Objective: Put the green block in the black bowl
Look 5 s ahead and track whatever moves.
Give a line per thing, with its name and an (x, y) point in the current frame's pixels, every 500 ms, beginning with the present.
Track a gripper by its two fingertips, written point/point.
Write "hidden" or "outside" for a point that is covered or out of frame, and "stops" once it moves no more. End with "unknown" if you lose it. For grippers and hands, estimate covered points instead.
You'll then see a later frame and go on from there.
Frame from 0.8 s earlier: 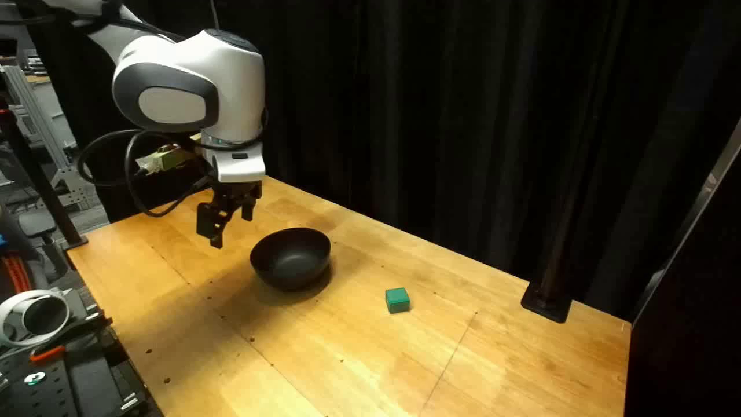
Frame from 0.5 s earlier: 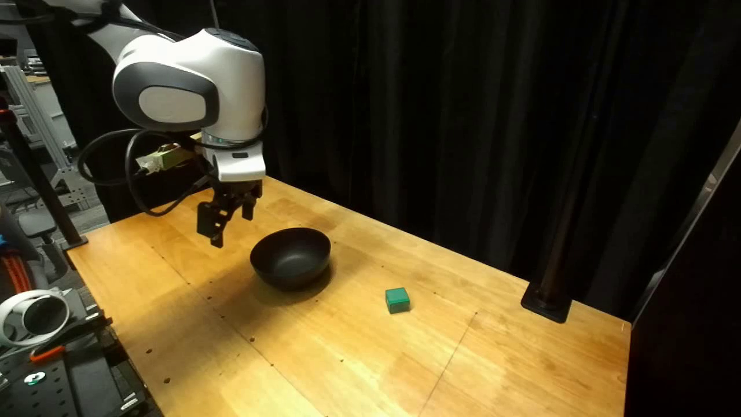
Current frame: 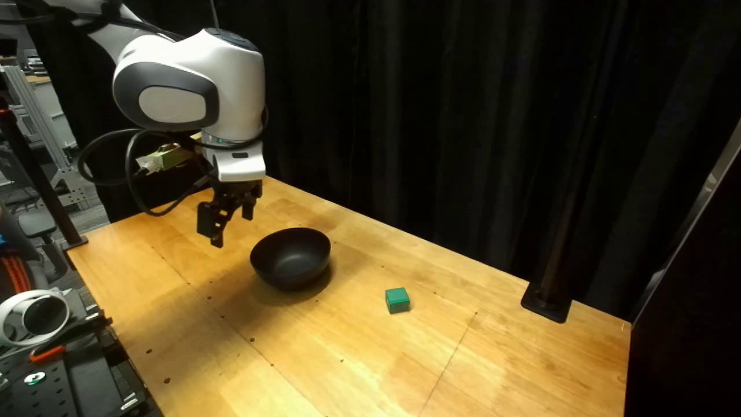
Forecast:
green block: (397, 300) (397, 300) (397, 300) (397, 300) (397, 300) (397, 300) (397, 300) (397, 300) (400, 298) (406, 293) (396, 269)
gripper: (219, 246)/(247, 221) (219, 246)/(247, 221) (219, 246)/(247, 221) (219, 246)/(247, 221) (232, 242)/(259, 217) (319, 225)/(346, 202) (348, 271)/(379, 256) (363, 291)/(394, 278) (382, 301)/(414, 287) (397, 305)/(414, 298) (385, 276)/(401, 270)

